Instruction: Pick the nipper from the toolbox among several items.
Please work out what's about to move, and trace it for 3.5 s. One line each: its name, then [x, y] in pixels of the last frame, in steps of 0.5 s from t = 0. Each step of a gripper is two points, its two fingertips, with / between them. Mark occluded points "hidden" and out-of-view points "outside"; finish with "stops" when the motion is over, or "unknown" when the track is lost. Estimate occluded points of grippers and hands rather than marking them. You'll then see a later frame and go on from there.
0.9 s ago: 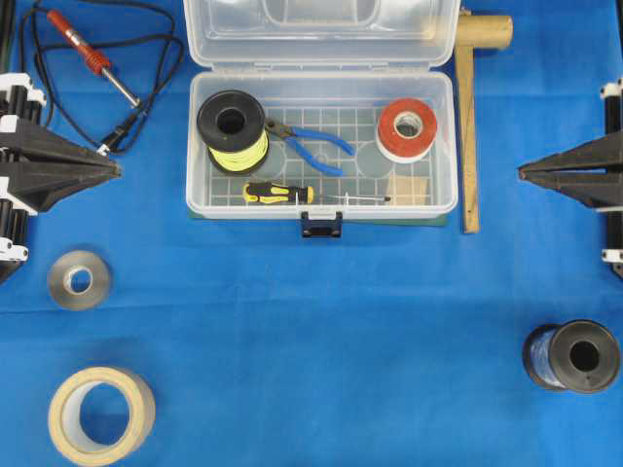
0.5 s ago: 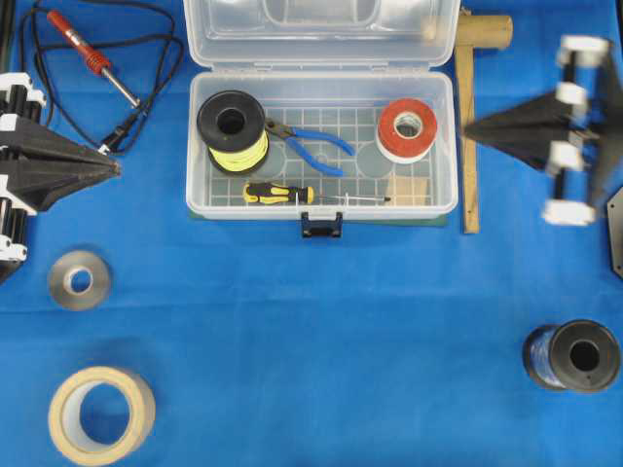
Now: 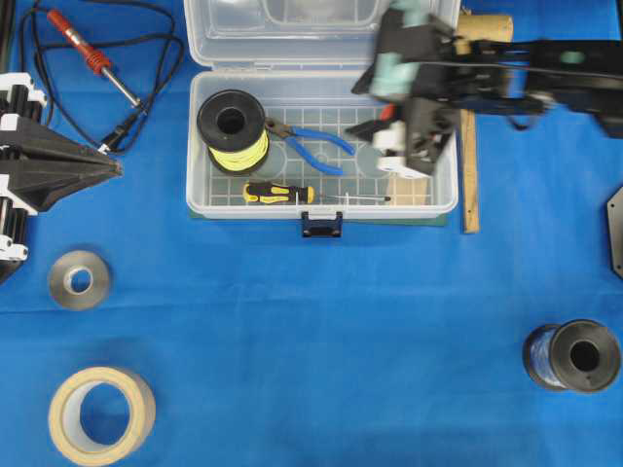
blue-handled nipper pliers: [306, 145] [306, 145] [304, 140] [297, 101] [311, 173] [309, 267] [309, 306] [311, 307]
robot's right gripper: [321, 102]/[336, 51] [295, 117]/[309, 75] [294, 111]/[298, 99] [297, 61]/[302, 47] [311, 139]/[314, 122] [302, 263]/[303, 247] [304, 282]/[306, 268] [311, 278]/[319, 216]

